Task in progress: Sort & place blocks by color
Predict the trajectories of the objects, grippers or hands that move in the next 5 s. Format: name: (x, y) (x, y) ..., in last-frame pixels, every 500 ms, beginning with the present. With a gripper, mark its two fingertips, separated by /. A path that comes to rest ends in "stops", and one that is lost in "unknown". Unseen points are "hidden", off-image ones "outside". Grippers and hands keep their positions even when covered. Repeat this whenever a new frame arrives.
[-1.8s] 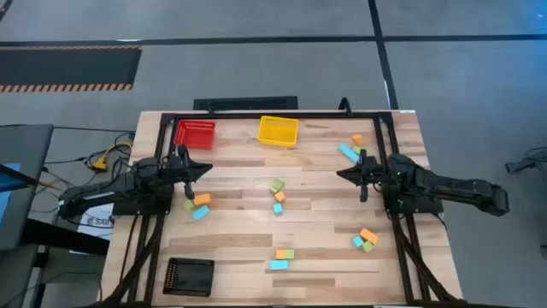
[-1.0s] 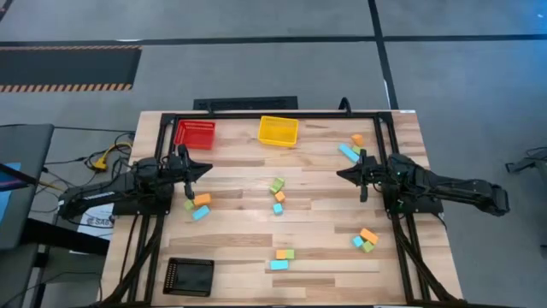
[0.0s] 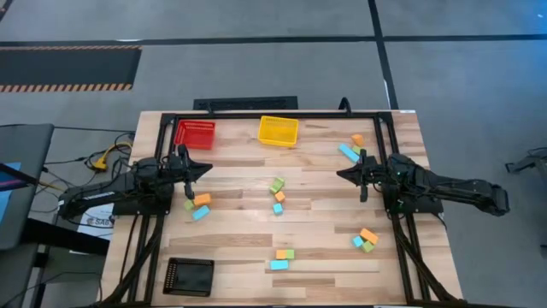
robot's left gripper: (213, 167)/(213, 167) (213, 166)/(213, 166) (212, 159)/(212, 159) (216, 155)/(216, 155) (223, 159)/(224, 162) (216, 174)/(217, 188) (207, 187)/(209, 201) (204, 192)/(207, 205) (208, 197)/(210, 202) (251, 163)/(253, 168) (283, 131)/(285, 136)
robot's right gripper: (336, 174)/(337, 174) (336, 174)/(337, 174) (336, 174)/(336, 173) (338, 163)/(338, 162) (334, 159)/(336, 150) (316, 165)/(318, 154) (307, 170)/(310, 158) (307, 171)/(309, 159) (305, 169)/(308, 158) (309, 169)/(311, 161) (315, 177)/(317, 173)

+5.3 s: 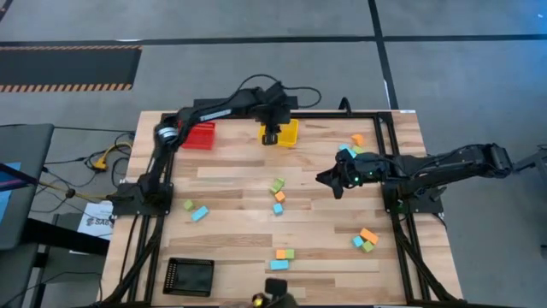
robot's left gripper: (280, 125)/(279, 130) (279, 123)/(278, 128) (275, 115)/(276, 133) (254, 112)/(259, 128) (238, 142)/(243, 157) (229, 183)/(233, 197) (237, 199)/(238, 214) (243, 195)/(248, 207) (275, 196)/(281, 210) (273, 202)/(278, 216) (278, 205)/(284, 218)
robot's right gripper: (315, 178)/(317, 175) (317, 179)/(318, 176) (317, 179)/(319, 177) (318, 182)/(320, 178) (319, 194)/(321, 184) (323, 221)/(322, 213) (314, 245)/(313, 233) (326, 240)/(327, 225) (345, 236)/(346, 221) (356, 236)/(356, 220) (357, 232)/(357, 217)

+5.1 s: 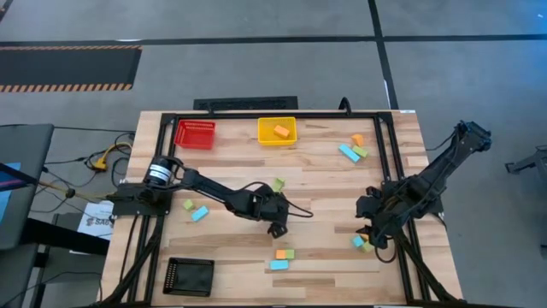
robot's left gripper: (279, 205)/(285, 218) (280, 204)/(286, 215) (270, 196)/(272, 201) (209, 146)/(213, 149) (195, 128)/(200, 129) (192, 130)/(202, 133) (191, 125)/(207, 129) (244, 151)/(251, 165) (271, 187)/(274, 205) (282, 194)/(284, 211) (282, 189)/(285, 207)
robot's right gripper: (357, 232)/(357, 217) (355, 229)/(356, 214) (355, 228)/(355, 213) (349, 224)/(352, 210) (342, 212)/(347, 199) (338, 204)/(344, 192) (338, 203)/(344, 191) (336, 202)/(342, 190) (348, 219)/(356, 209) (362, 245)/(371, 234) (358, 248)/(368, 239)

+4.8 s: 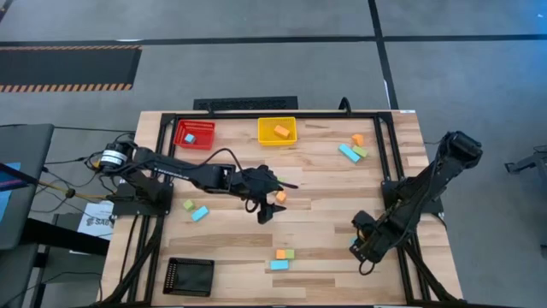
green cube: hidden hidden hidden hidden (367, 232) (352, 206) (335, 191) (318, 187) (301, 184) (295, 182) (296, 181)
robot's left gripper: (283, 190)/(285, 208) (282, 189)/(285, 206) (282, 188)/(284, 206) (282, 189)/(284, 206) (284, 188)/(285, 205) (303, 180)/(300, 202) (303, 168)/(305, 192) (302, 168)/(305, 192) (302, 168)/(304, 192) (298, 169)/(299, 193) (299, 178)/(299, 186)
robot's right gripper: (358, 246)/(368, 237) (363, 255)/(373, 246) (365, 256)/(375, 246) (363, 252)/(372, 243) (370, 238)/(375, 233) (346, 200)/(347, 196) (318, 189)/(317, 185) (298, 186)/(296, 182) (293, 186)/(291, 183) stops

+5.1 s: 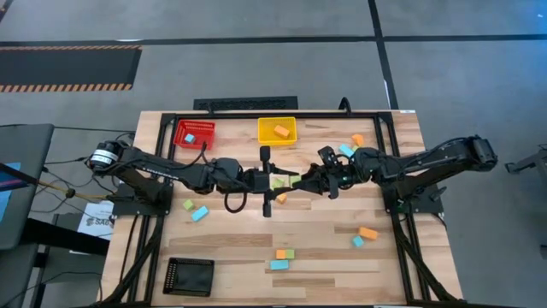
green cube: (296, 181) (262, 203) (211, 267) hidden hidden hidden (191, 272) stops
robot's left gripper: (299, 178)/(299, 187) (263, 201)/(262, 209) (213, 265)/(213, 273) (195, 275)/(195, 282) (194, 269)/(193, 276) (198, 264)/(195, 287) (240, 216)/(245, 238) (256, 184)/(261, 201) (257, 170)/(262, 187) (244, 163)/(247, 177) (243, 161)/(248, 175)
robot's right gripper: (292, 182)/(290, 179) (291, 178)/(288, 172) (290, 177)/(289, 169) (291, 183)/(289, 176) (293, 191)/(290, 183) (293, 191)/(290, 183) (298, 198)/(300, 189) (319, 182)/(327, 172) (314, 175)/(324, 167) (324, 166)/(337, 160) (336, 157)/(347, 148)

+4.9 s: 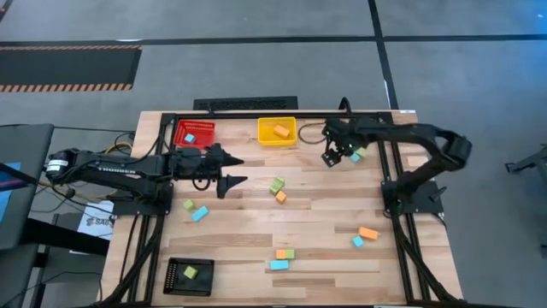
long blue block: (349, 153) (351, 151) (351, 151) (343, 148) (306, 143) (276, 143) (273, 151) (269, 158) (268, 162) (248, 151) (211, 138)
robot's left gripper: (244, 162)/(248, 177) (241, 154)/(247, 165) (239, 150)/(247, 161) (236, 149)/(245, 159) (244, 154)/(252, 162) (263, 152)/(266, 159) (268, 159)/(269, 166) (270, 165)/(270, 168) (270, 168)/(270, 168) (255, 161)/(256, 162) (208, 142)/(210, 143)
robot's right gripper: (334, 158)/(345, 150) (338, 154)/(347, 145) (342, 153)/(350, 143) (342, 151)/(343, 150) (295, 132)/(296, 132) (269, 145)/(269, 144) (265, 150)/(265, 149) (263, 156)/(263, 155) (263, 160)/(263, 158) (268, 151)/(267, 145) (269, 149)/(268, 144)

